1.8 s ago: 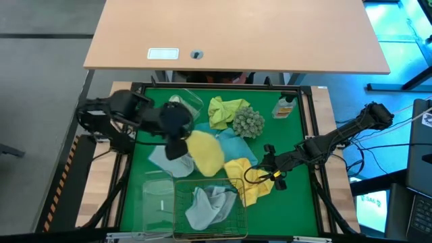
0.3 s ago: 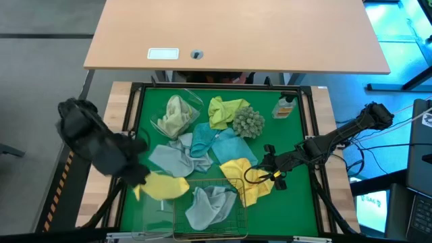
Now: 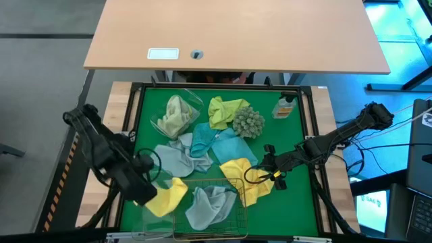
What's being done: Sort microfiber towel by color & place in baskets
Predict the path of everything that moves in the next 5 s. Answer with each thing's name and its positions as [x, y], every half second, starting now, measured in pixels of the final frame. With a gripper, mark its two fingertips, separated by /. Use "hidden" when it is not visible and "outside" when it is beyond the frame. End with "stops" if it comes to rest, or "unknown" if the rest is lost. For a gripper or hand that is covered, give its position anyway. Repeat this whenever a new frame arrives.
yellow microfiber towel: [164, 198] [159, 205] [159, 205] stops
yellow microfiber towel: [247, 180] [247, 180] [247, 180] [247, 180] [247, 180] [246, 180] [245, 181] [245, 181] [246, 177] [249, 163] [248, 159]
robot's left gripper: [142, 190]/[142, 190] [155, 202]/[155, 202] [157, 202]/[159, 204] [156, 202]/[159, 208] [164, 191]/[167, 196] [182, 172]/[185, 176] [185, 169]/[188, 173] [188, 170]/[190, 175] [196, 168]/[198, 173] [208, 149]/[211, 155] [229, 149]/[230, 157]
robot's right gripper: [259, 178]/[257, 169] [259, 178]/[257, 169] [259, 178]/[257, 169] [259, 178]/[257, 170] [259, 179]/[257, 170] [261, 188]/[259, 180] [257, 185]/[255, 177] [256, 184]/[256, 184] [261, 179]/[261, 179] [259, 159]/[259, 158] [256, 156]/[256, 155]

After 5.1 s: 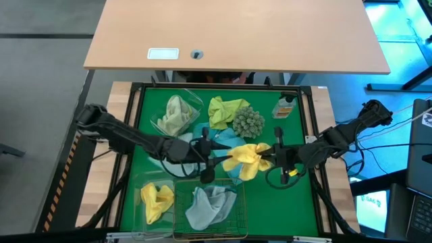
yellow microfiber towel: [248, 159] [248, 156] [245, 147] [244, 146] [242, 150] [240, 151] [237, 152] [236, 152] [230, 156] [207, 173] [159, 193]
robot's left gripper: [231, 150]/[232, 157] [238, 155]/[238, 163] [238, 156]/[238, 164] [238, 155]/[238, 163] [238, 149]/[238, 162] [239, 147]/[239, 159] [238, 151]/[239, 152] [237, 151]/[237, 152] [228, 155]/[228, 155] [201, 169]/[201, 169] [155, 189]/[155, 190]
robot's right gripper: [256, 156]/[256, 155] [254, 151]/[254, 151] [247, 143]/[247, 142] [246, 144]/[246, 143] [245, 150]/[245, 149] [233, 154]/[233, 153] [234, 154]/[234, 153] [233, 155]/[233, 148] [245, 148]/[246, 136] [258, 152]/[258, 141] [256, 159]/[255, 148]

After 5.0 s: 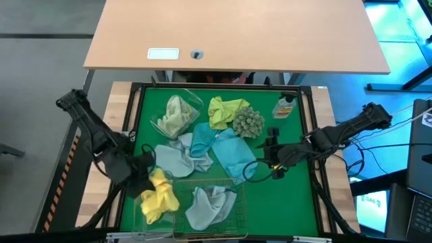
yellow microfiber towel: [159, 193] [159, 199] stops
robot's left gripper: [155, 189]/[155, 190] [151, 192]/[151, 192] [146, 204]/[147, 204] [141, 205]/[144, 209] [153, 196]/[155, 201] [166, 190]/[167, 194] [187, 161]/[188, 166] [188, 156]/[190, 161] stops
robot's right gripper: [256, 159]/[255, 148] [255, 160]/[254, 150] [255, 161]/[254, 151] [255, 161]/[254, 151] [255, 161]/[254, 151] [255, 166]/[254, 156] [254, 171]/[252, 162] [253, 171]/[250, 163] [251, 171]/[249, 163] [251, 169]/[251, 168] [252, 161]/[252, 160]

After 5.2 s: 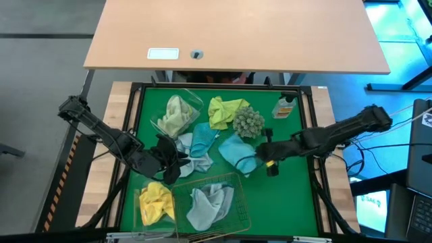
light blue microfiber towel: [240, 154] [248, 163] [248, 186] [233, 193] [220, 197] [218, 199] [220, 199] [223, 200] [226, 201] stops
robot's left gripper: [189, 157]/[190, 161] [189, 156]/[191, 161] [190, 152]/[192, 156] [190, 151]/[192, 156] [190, 151]/[192, 156] [190, 151]/[192, 156] [190, 151]/[192, 156] [190, 151]/[193, 156] [194, 156]/[196, 160] [200, 151]/[203, 156] [205, 146]/[208, 151]
robot's right gripper: [253, 154]/[253, 154] [258, 149]/[258, 148] [264, 176]/[264, 176] [238, 187]/[237, 187] [222, 192]/[222, 192] [221, 193]/[221, 193] [228, 193]/[227, 193] [230, 197]/[225, 189] [235, 193]/[230, 181] [242, 179]/[237, 166] [253, 167]/[250, 154]

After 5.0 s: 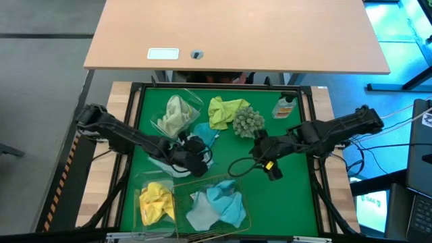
teal microfiber towel: [204, 138] [204, 138] [204, 139] [204, 139] [205, 142] [208, 159] [211, 177] [214, 193] [217, 200] [218, 205] [215, 206]
robot's left gripper: [205, 147]/[208, 151] [206, 142]/[208, 146] [205, 142]/[207, 147] [205, 143]/[206, 144] [208, 144]/[208, 144] [222, 135]/[222, 135] [219, 154]/[219, 154] [210, 203]/[210, 203] [221, 206]/[221, 206] [213, 205]/[213, 205] [211, 207]/[211, 208]

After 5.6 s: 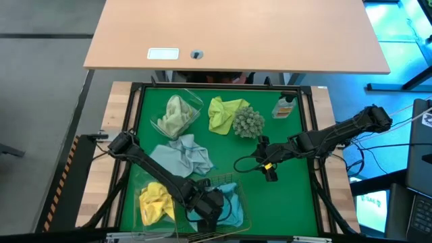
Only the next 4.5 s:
robot's left gripper: [213, 206]/[213, 211] [205, 195]/[205, 200] [186, 153]/[188, 158] [181, 144]/[182, 148] [184, 147]/[185, 152] [188, 141]/[189, 145] [188, 138]/[191, 145] [189, 141]/[192, 149] [188, 141]/[190, 148] [189, 147]/[189, 147]

